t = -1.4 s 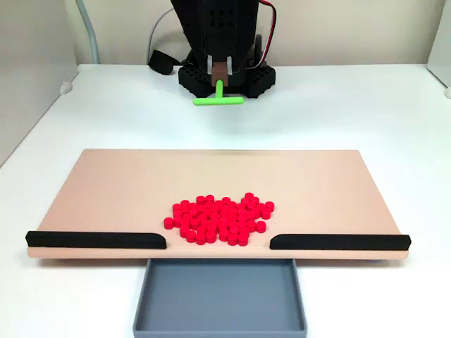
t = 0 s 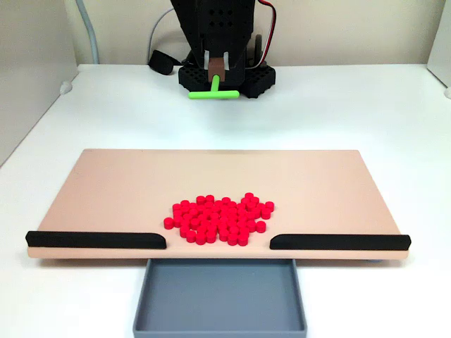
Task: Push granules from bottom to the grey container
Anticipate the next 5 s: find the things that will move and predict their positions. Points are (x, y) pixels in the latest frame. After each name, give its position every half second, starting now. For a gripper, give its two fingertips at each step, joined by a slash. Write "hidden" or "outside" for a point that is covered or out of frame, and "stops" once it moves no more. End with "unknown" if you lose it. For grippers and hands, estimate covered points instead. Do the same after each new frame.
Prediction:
green T-shaped pusher with brown handle: (215, 81) (215, 81) (215, 81) (218, 90) (219, 123) (223, 154) (223, 167) (224, 179) (223, 187) (217, 183) (219, 109)
black robot gripper: (206, 68)/(227, 69) (206, 68)/(227, 69) (206, 68)/(227, 69) (208, 76)/(229, 78) (209, 106)/(230, 107) (213, 136)/(234, 136) (214, 149)/(235, 149) (213, 160)/(235, 161) (212, 168)/(235, 168) (207, 164)/(229, 164) (208, 94)/(230, 96)

